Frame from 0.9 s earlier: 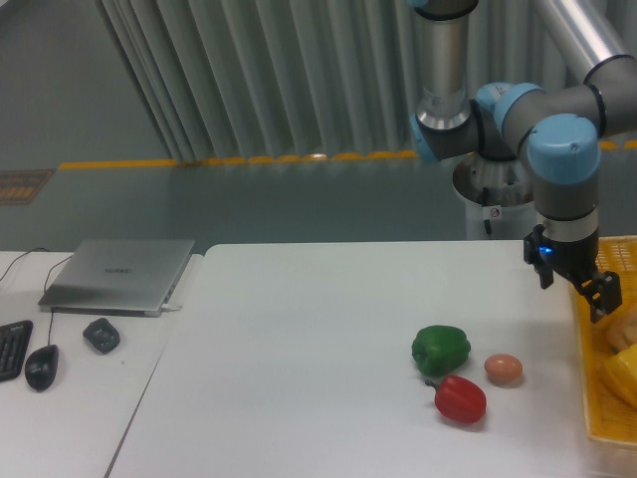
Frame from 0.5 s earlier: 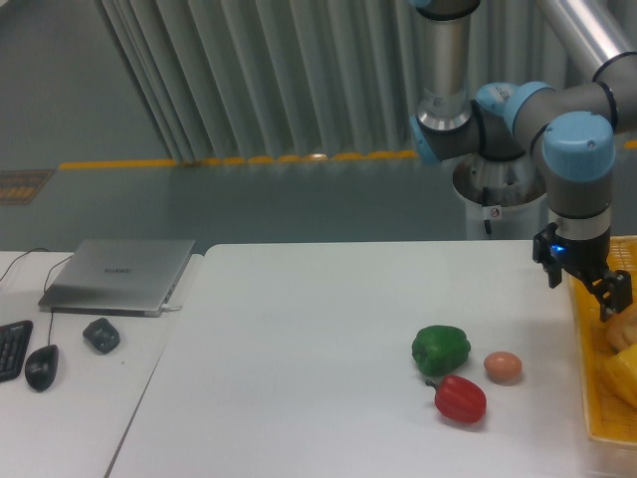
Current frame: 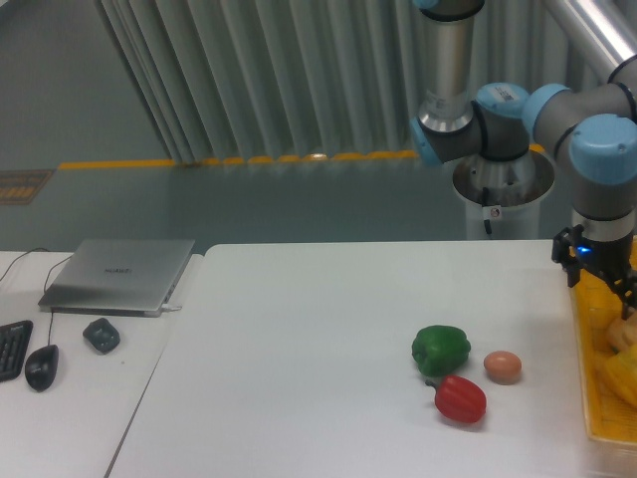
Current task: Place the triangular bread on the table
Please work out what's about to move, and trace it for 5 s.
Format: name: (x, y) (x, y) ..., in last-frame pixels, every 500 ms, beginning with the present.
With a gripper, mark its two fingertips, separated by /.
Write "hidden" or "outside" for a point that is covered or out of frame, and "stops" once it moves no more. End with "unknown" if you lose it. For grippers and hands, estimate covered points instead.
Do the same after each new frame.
triangular golden bread: (635, 334) (635, 334) (635, 334) (635, 334) (635, 334) (634, 333) (623, 321) (603, 300) (572, 289) (522, 305) (491, 329)
gripper: (626, 312)/(575, 284) outside/(607, 275) outside/(622, 275) outside/(630, 297) outside/(625, 305) outside outside (634, 284)/(632, 283) (574, 278)/(572, 276) (526, 303)/(524, 302) (488, 326)/(485, 325)

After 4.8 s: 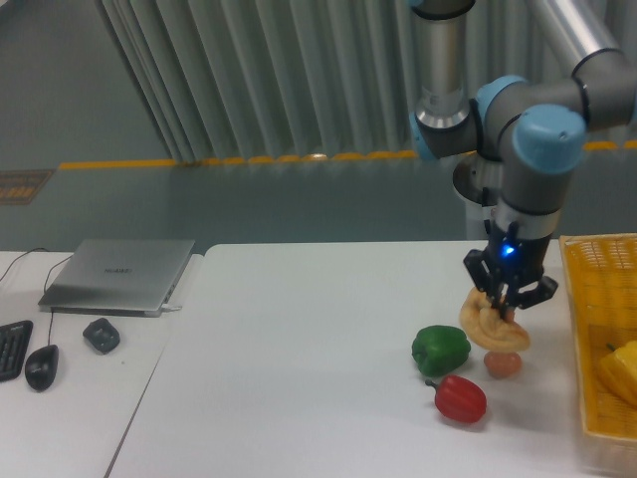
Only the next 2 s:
triangular golden bread: (493, 323) (488, 343) (483, 362) (477, 362) (477, 361)
gripper: (495, 318)/(493, 317) (489, 342)/(485, 341) (508, 358)/(481, 348) (527, 357)/(474, 338) (556, 350)/(501, 332)

